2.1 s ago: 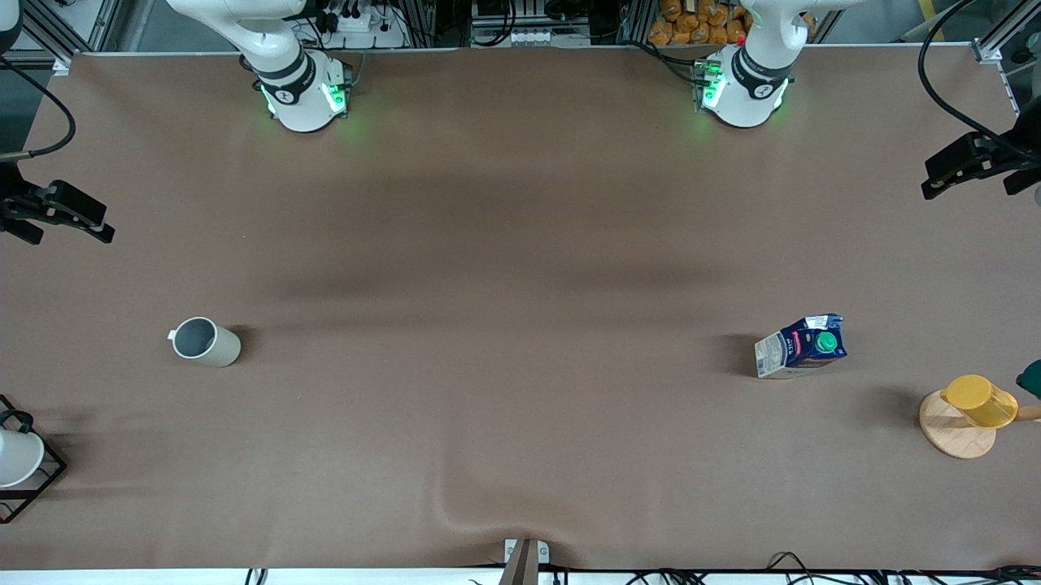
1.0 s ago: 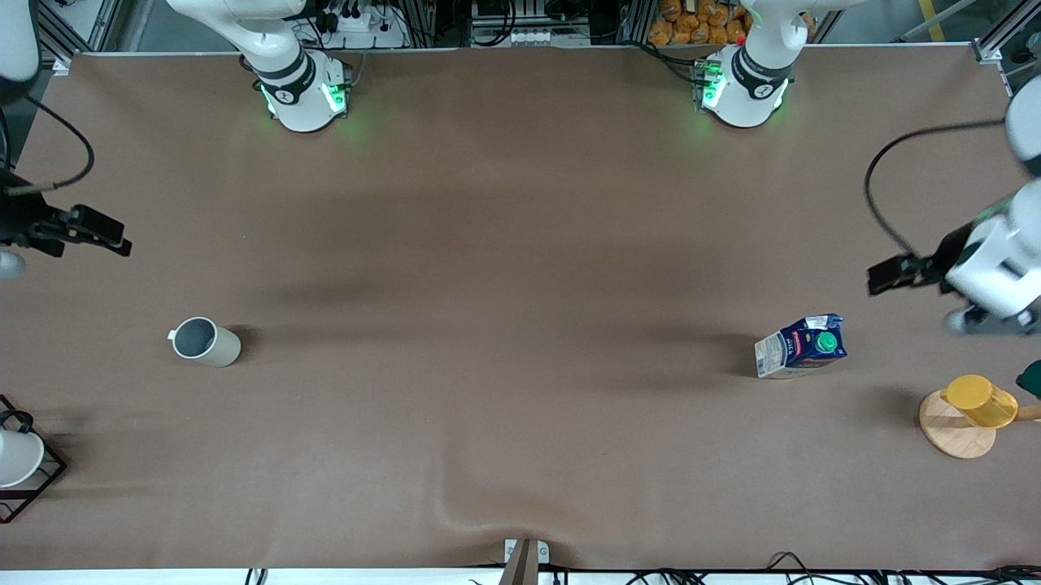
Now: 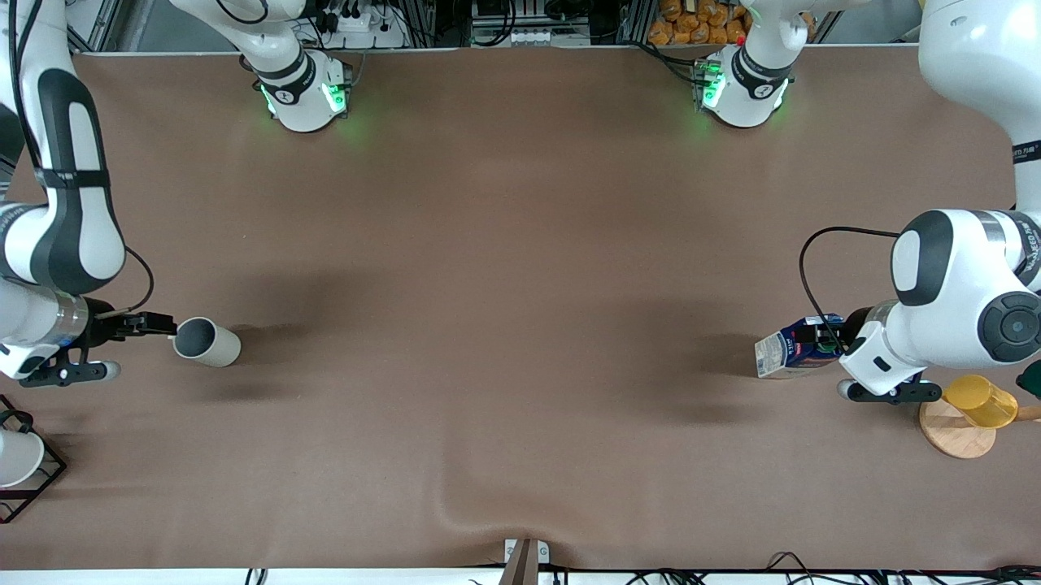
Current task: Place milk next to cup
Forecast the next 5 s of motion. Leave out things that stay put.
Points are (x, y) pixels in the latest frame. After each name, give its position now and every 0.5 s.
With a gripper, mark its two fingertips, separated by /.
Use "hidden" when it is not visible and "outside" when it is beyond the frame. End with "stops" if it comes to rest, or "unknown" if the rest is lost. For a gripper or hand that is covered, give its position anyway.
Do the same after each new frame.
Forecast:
grey cup: (205, 341) (205, 341) (205, 341) (207, 342) (229, 345) (288, 345) (381, 337) (475, 329) (497, 331) (509, 333) (509, 333)
blue and white milk carton: (800, 346) (800, 346) (800, 346) (801, 346) (802, 347) (803, 347) (805, 346) (808, 345) (779, 337) (745, 327) (682, 311)
robot's left gripper: (802, 336)/(854, 335) (800, 337)/(852, 335) (800, 338)/(843, 337) (805, 341)/(838, 340) (809, 341)/(833, 341) (810, 343)/(831, 342) (813, 345)/(835, 344) (824, 335)/(846, 334) (791, 325)/(814, 326) (755, 316)/(778, 319) (691, 297)/(713, 300)
robot's right gripper: (123, 335)/(171, 329) (138, 341)/(174, 336) (159, 354)/(192, 345) (173, 352)/(183, 349) (194, 348)/(196, 347) (261, 348)/(263, 348) (376, 327)/(377, 328) (460, 316)/(461, 317) (487, 323)/(488, 323) (483, 320)/(498, 327) (463, 305)/(504, 323)

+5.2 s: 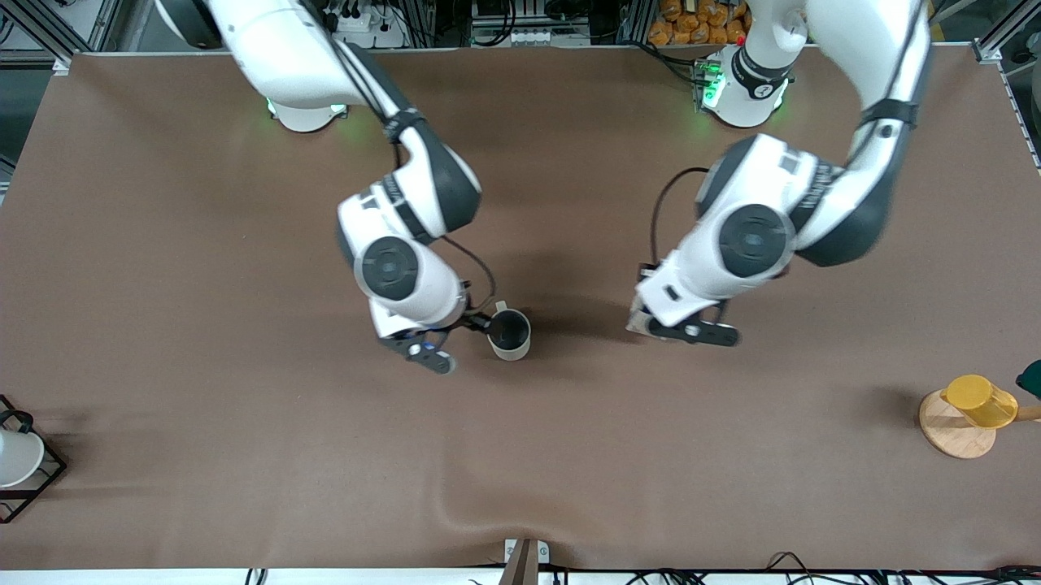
blue and white milk carton: (659, 305) hidden (569, 291) (550, 296) (546, 297) (540, 294) stops
robot's left gripper: (660, 286)/(682, 289) (603, 269)/(624, 272) (567, 263)/(588, 267) (547, 271)/(568, 275) (544, 273)/(564, 278) (537, 274)/(560, 280) (527, 270)/(566, 280) (511, 257)/(562, 267) (659, 243)/(724, 238) (820, 237)/(885, 220) (898, 199)/(967, 181)
robot's right gripper: (444, 308)/(487, 328) (326, 318)/(375, 335) (194, 326)/(244, 336) (130, 318)/(180, 324) (102, 306)/(154, 308) (69, 237)/(126, 238) (95, 216)/(152, 215) (79, 226)/(138, 227) (74, 229)/(136, 228) (49, 227)/(116, 230) (51, 228)/(118, 230)

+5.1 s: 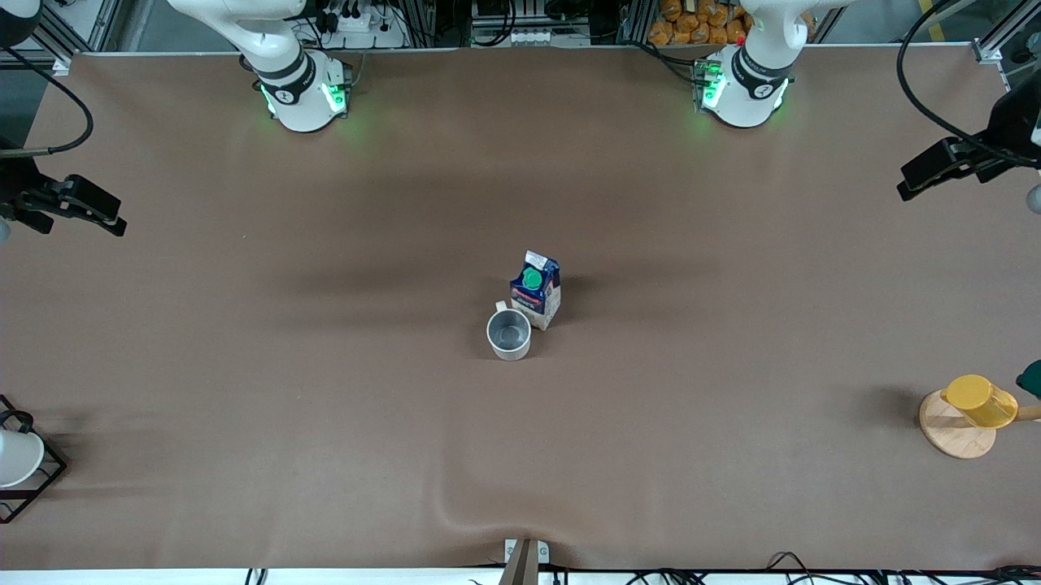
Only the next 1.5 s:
robot's left gripper: (903, 195)/(974, 177) (918, 172)/(990, 154) (911, 157)/(984, 143) (912, 161)/(984, 153)

